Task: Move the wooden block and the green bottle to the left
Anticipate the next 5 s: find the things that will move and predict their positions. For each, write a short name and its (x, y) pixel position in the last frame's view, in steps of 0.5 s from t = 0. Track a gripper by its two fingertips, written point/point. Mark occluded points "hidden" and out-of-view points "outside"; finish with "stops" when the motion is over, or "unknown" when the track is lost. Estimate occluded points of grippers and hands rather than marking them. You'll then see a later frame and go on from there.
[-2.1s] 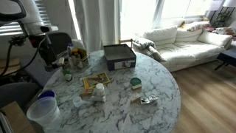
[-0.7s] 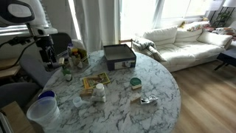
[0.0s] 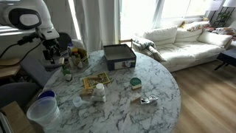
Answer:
small wooden block: (61, 61) (61, 61) (61, 61) (61, 61) (61, 61) (61, 61) (61, 61) (61, 61) (62, 61) (64, 55) (68, 50)
gripper: (54, 64)/(59, 57) (56, 62)/(60, 55) (57, 62)/(60, 54) (59, 63)/(59, 55) (59, 65)/(60, 58) (60, 64)/(60, 57) (60, 65)/(60, 58) (62, 64)/(61, 57) (62, 65)/(62, 58) (64, 59)/(63, 54) (70, 53)/(68, 48)

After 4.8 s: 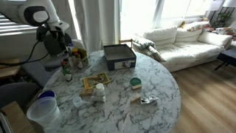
small wooden block: (66, 49) (71, 52) (74, 50) (74, 51) stops
gripper: (67, 53)/(65, 47) (72, 56)/(70, 51) (76, 52)/(74, 47) (76, 53)/(74, 48) (77, 53)/(75, 49) (78, 53)/(75, 49) (77, 52)/(75, 49) (78, 53)/(75, 49) (78, 53)/(75, 48) (79, 52)/(76, 48) (78, 48)/(76, 44)

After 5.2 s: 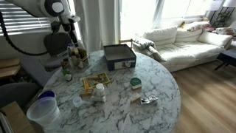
green bottle with red cap: (67, 73) (67, 73) (67, 73) (67, 73) (67, 73) (67, 73) (67, 73) (70, 69) (78, 58) (84, 54) (87, 48)
gripper: (77, 46)/(75, 42) (65, 48)/(64, 43) (56, 61)/(57, 55) (58, 67)/(60, 60) (61, 67)/(62, 63) (62, 68)/(63, 62) (63, 67)/(63, 65) (66, 64)/(66, 61) (76, 50)/(76, 48) (80, 48)/(79, 46) (84, 40)/(82, 38)

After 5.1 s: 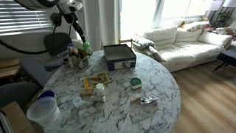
green bottle with red cap: (87, 47) (86, 44) (85, 44) (85, 45) (84, 45) (84, 46) (83, 47) (83, 49) (82, 50) stops
gripper: (84, 39)/(83, 37) (85, 37)/(83, 35) (85, 38)/(82, 36) (86, 36)/(84, 34) (86, 37)/(83, 36) (85, 38)/(82, 36) (85, 39)/(82, 37) (84, 40)/(81, 39) (84, 42)/(81, 40) (83, 43)/(80, 42) (83, 44)/(80, 42)

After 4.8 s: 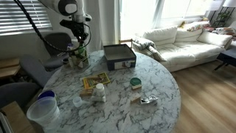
green bottle with red cap: (81, 51) (81, 51) (81, 52) (81, 52) (80, 53) (80, 54) (80, 54) (80, 54) (80, 54) stops
gripper: (83, 43)/(80, 42) (83, 44)/(79, 43) (82, 45)/(79, 44) (81, 45)/(78, 44) (80, 46)/(77, 45) (80, 47)/(77, 46) (80, 47)/(77, 46) (81, 47)/(78, 46) (81, 47)/(78, 46) (80, 49)/(77, 49) (80, 50)/(77, 49)

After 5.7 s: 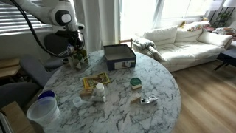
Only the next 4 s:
green bottle with red cap: (80, 57) (81, 58) (83, 60) stops
gripper: (80, 51)/(77, 50) (80, 52)/(77, 51) (84, 48)/(77, 46) (85, 47)/(78, 45) (90, 45)/(83, 43) (89, 50)/(86, 49) (79, 61)/(80, 60) (73, 62)/(74, 57) (72, 56)/(71, 49)

